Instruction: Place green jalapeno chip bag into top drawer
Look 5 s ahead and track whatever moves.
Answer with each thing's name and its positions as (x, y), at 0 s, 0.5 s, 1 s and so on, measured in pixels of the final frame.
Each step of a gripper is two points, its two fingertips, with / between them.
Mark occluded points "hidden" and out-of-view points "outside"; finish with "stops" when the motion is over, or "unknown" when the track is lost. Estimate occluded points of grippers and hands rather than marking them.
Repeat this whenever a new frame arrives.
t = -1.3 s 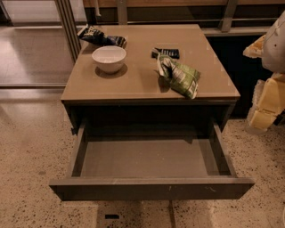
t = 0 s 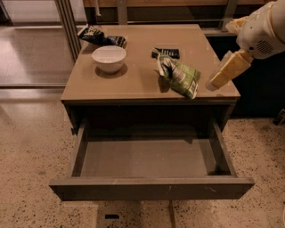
green jalapeno chip bag: (178, 75) (178, 75) (178, 75) (178, 75) (178, 75) (178, 75) (175, 76) (174, 76) (172, 77) (173, 89) (178, 106)
robot gripper: (210, 87)/(227, 27) (186, 80)/(208, 27) (174, 81)/(194, 34) (168, 85)/(184, 45) (166, 90)/(182, 52) (165, 91)/(175, 58) (165, 85)/(171, 67) (168, 80)/(171, 70) (167, 80)/(170, 74) (169, 93)/(170, 85) (175, 109)/(176, 98)

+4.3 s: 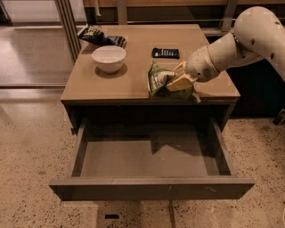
green jalapeno chip bag: (171, 83) (176, 101) (177, 108) (177, 115) (179, 130) (181, 136) (182, 138) (181, 139) stops
robot gripper: (167, 87)/(168, 81) (173, 103)/(174, 93) (174, 111)/(174, 100) (173, 118)/(173, 108) (175, 133)/(175, 124) (176, 139)/(176, 130) (177, 141)/(176, 133) (177, 142)/(176, 134) (175, 144)/(175, 135) (176, 147)/(176, 132) (179, 157)/(178, 123)

